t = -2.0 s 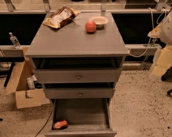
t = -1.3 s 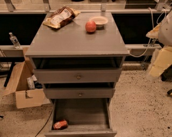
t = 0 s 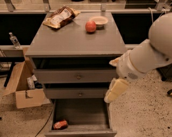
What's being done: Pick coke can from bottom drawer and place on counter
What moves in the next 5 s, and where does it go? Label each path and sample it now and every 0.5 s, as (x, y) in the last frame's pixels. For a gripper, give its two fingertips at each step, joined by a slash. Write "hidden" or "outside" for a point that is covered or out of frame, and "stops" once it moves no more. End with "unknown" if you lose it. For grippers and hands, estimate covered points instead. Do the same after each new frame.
robot gripper with yellow fingers: (109, 63)/(107, 102) (96, 79)/(93, 113) (86, 89)/(84, 121) (77, 96)/(77, 126) (71, 101)/(71, 130) (68, 103)/(68, 130) (71, 103)/(72, 127) (71, 103)/(72, 126) (70, 104)/(71, 126) (68, 104)/(69, 125) (65, 104)/(67, 125)

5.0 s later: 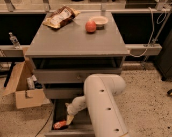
red coke can: (61, 125) (61, 125) (61, 125) (61, 125) (61, 125) (61, 124) (60, 123) (60, 124) (60, 124) (71, 119) (79, 117)
robot gripper with yellow fingers: (65, 104)/(67, 125) (65, 105)/(67, 125) (64, 106)/(66, 126) (64, 107)/(66, 127) (63, 110)/(64, 128) (61, 114)/(63, 128) (60, 119)/(62, 127) (59, 119)/(61, 128) (60, 118)/(62, 128) (70, 113)/(72, 123) (78, 111)/(80, 121)

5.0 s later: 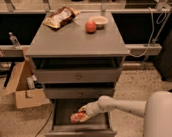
red coke can: (79, 117) (82, 109) (84, 103) (85, 97) (87, 92) (92, 77) (96, 57) (96, 52) (89, 40) (80, 30) (76, 25)
robot gripper with yellow fingers: (78, 111)/(80, 121) (81, 103)/(83, 114) (83, 97)/(85, 108) (85, 91)/(87, 103) (87, 85)/(89, 97) (92, 70)/(94, 82) (96, 49)/(98, 62) (95, 44)/(97, 57) (89, 34)/(89, 45) (80, 24)/(80, 34) (75, 20)/(74, 29)

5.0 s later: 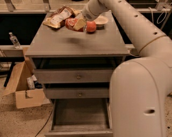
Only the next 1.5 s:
red coke can: (76, 25) (72, 27) (73, 29) (74, 30)
robot gripper with yellow fingers: (75, 20)/(74, 29) (73, 22)/(70, 31) (73, 24)/(69, 31) (74, 24)/(68, 32)

